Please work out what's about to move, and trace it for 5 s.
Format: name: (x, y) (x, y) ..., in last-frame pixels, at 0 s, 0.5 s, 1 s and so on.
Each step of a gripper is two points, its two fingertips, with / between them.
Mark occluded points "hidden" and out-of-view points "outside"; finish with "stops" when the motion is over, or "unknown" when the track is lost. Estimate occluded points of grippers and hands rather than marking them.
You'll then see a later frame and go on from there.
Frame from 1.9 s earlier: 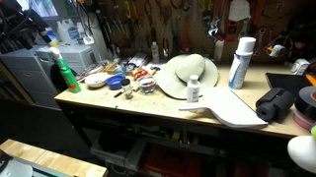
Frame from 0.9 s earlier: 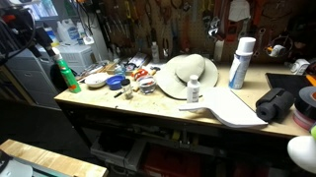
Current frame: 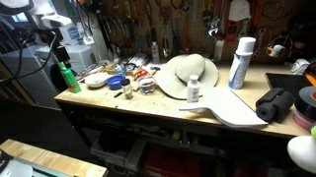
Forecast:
white bowl: (96, 80) (96, 80) (96, 80) (96, 80) (96, 80) (96, 80) (96, 80) (95, 76) (101, 69) (105, 66) (108, 65)
gripper: (70, 68)/(63, 62) (82, 73)/(79, 64) (85, 81)/(84, 72) (90, 80)/(88, 70) (95, 86)/(93, 77) (98, 88)/(96, 83) (99, 85)/(99, 84) (98, 83)/(98, 82) (99, 74)/(99, 73) (116, 72)/(116, 72) (110, 64)/(110, 64)

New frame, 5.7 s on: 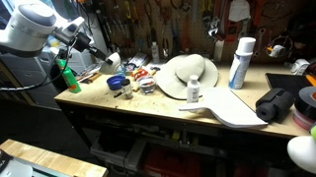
white bowl: (111, 64) (112, 65) (114, 65) (115, 64) (116, 59) (115, 63) (114, 65) (109, 67) (87, 77) (76, 69) (82, 71)
gripper: (112, 63)/(112, 63) (114, 62)/(114, 62) (116, 58)/(116, 59) (114, 58)/(114, 59) (113, 51)/(113, 52) (113, 50)/(113, 51) (116, 57)/(115, 58) (116, 63)/(115, 64) (95, 75)/(94, 75) (89, 72)/(88, 71) (91, 71)/(90, 71)

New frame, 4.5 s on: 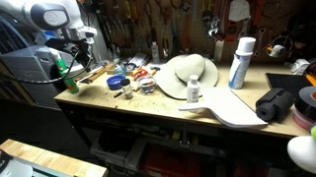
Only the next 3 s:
white bowl: (76, 69) (81, 71) (87, 73) (92, 76) (96, 79) stops
gripper: (89, 72)/(88, 71) (90, 71)/(89, 71) (100, 72)/(99, 71) (103, 77)/(102, 76) (104, 79)/(103, 78) (106, 79)/(103, 77) (107, 73)/(100, 69)

